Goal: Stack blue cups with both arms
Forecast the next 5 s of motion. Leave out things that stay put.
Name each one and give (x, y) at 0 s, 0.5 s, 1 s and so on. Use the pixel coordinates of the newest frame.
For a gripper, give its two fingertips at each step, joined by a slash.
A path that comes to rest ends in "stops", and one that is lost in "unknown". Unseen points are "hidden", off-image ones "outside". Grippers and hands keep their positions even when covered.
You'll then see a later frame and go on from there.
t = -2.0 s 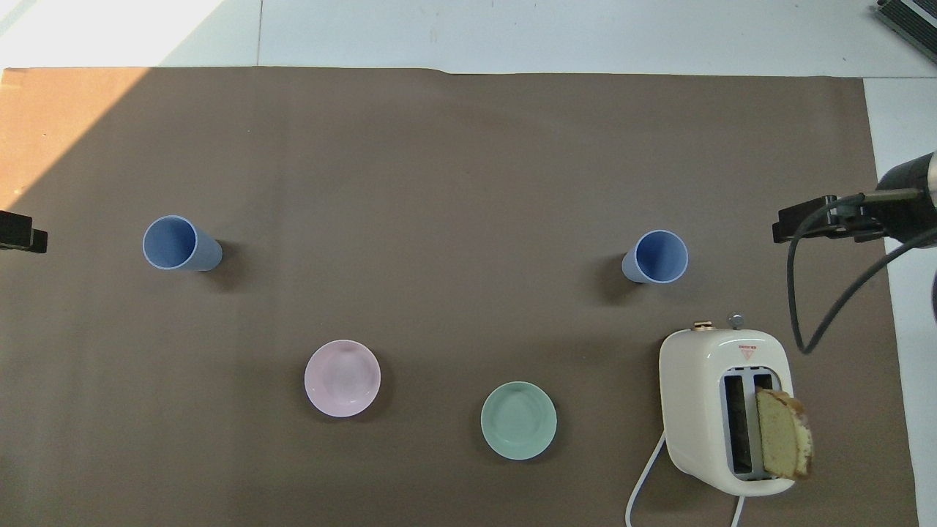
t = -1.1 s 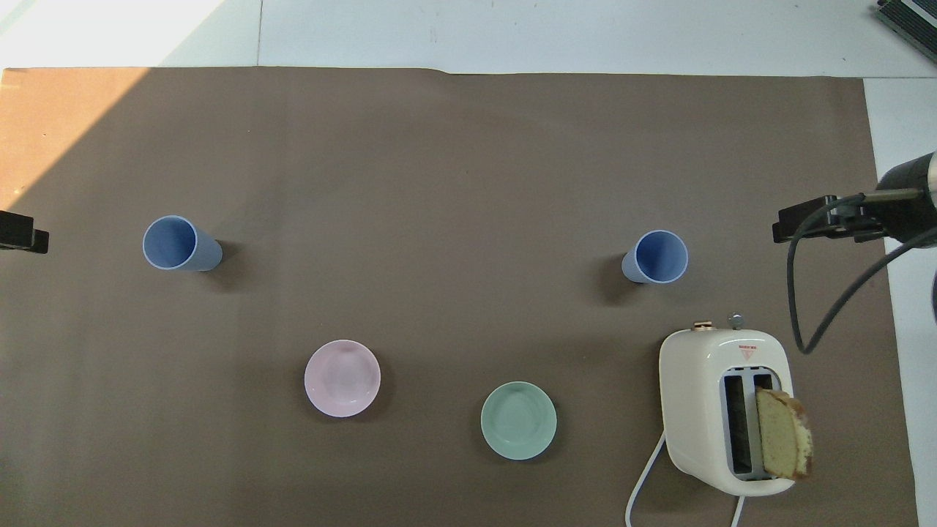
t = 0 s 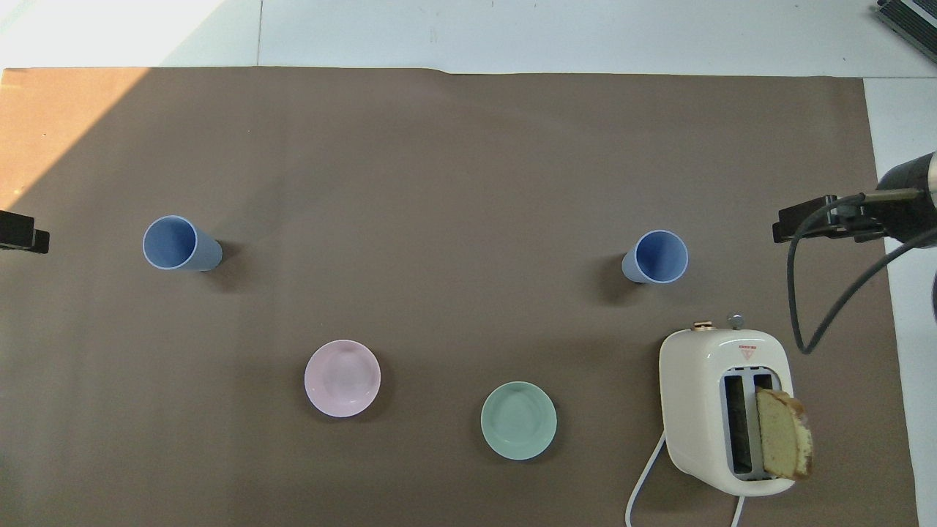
blue cup: (180, 243) (180, 243) (180, 243) (180, 243) (180, 243) (180, 243) (180, 243) (180, 243) (180, 243) (184, 240) (203, 220)
robot's left gripper: (37, 242)/outside (37, 242)/outside (38, 242)/outside (36, 236)/outside (59, 222)/outside (95, 227)/(21, 225) (137, 220)/(72, 218) (165, 225)/(111, 226) (174, 239)/(139, 239) (160, 239)/(158, 239) (177, 219)/(174, 219)

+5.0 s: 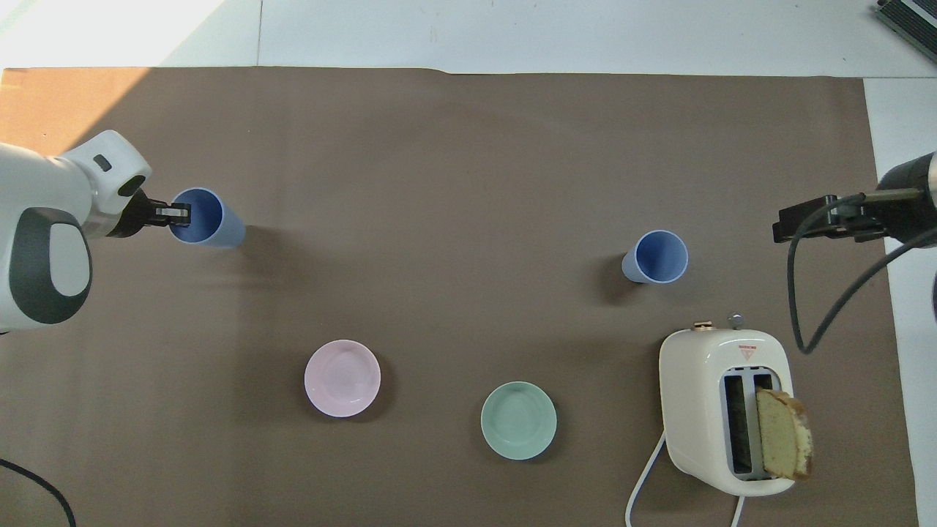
blue cup: (205, 218) (332, 215) (429, 260) (436, 266) stops
blue cup: (656, 258) (656, 258) (656, 258) (656, 258) (656, 258) (656, 258) (656, 258) (657, 258) (655, 250) (619, 223) (522, 233)
robot's left gripper: (184, 217)/(181, 217) (310, 214)/(308, 214) (411, 255)/(408, 255) (424, 258)/(392, 255) (355, 223)/(298, 220) (175, 220)/(109, 215) (72, 218)/outside (33, 225)/outside stops
robot's right gripper: (855, 232)/(779, 233) (855, 232)/(779, 233) (855, 232)/(779, 233) (855, 232)/(779, 233) (788, 226)/(720, 229) (736, 244)/(679, 246) (722, 258)/(668, 260) (701, 262)/(671, 263) (686, 255)/(683, 255) (663, 221)/(660, 220) (552, 238)/(548, 238)

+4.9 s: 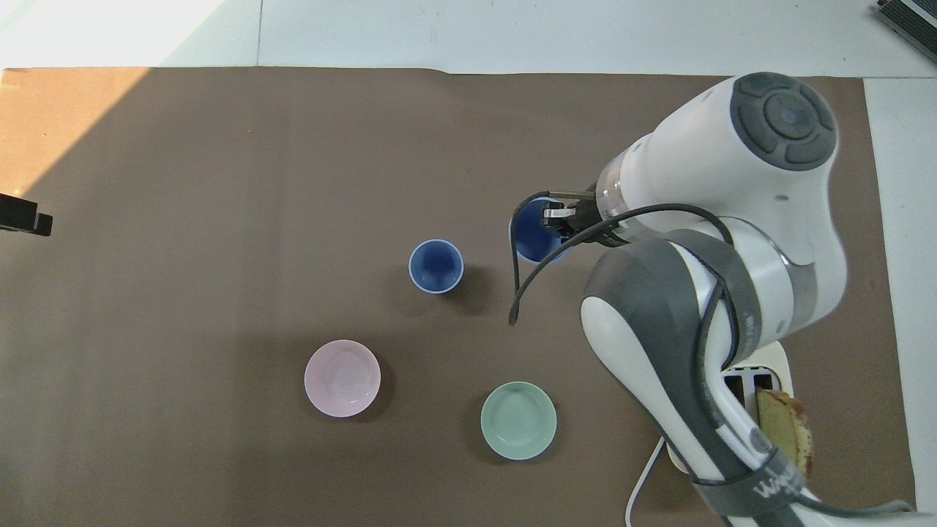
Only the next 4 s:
blue cup: (540, 230) (453, 246) (430, 256) (430, 252) (432, 259) stops
robot's left gripper: (40, 225)/outside (36, 226)/outside (35, 227)/outside (26, 234)/outside stops
robot's right gripper: (572, 237)/(568, 237) (492, 252)/(489, 251) (464, 263)/(460, 263) (463, 257)/(460, 256) (465, 263)/(459, 262) (493, 259)/(443, 249) (629, 217)/(559, 206) (803, 205)/(716, 211) (865, 233)/(780, 235)

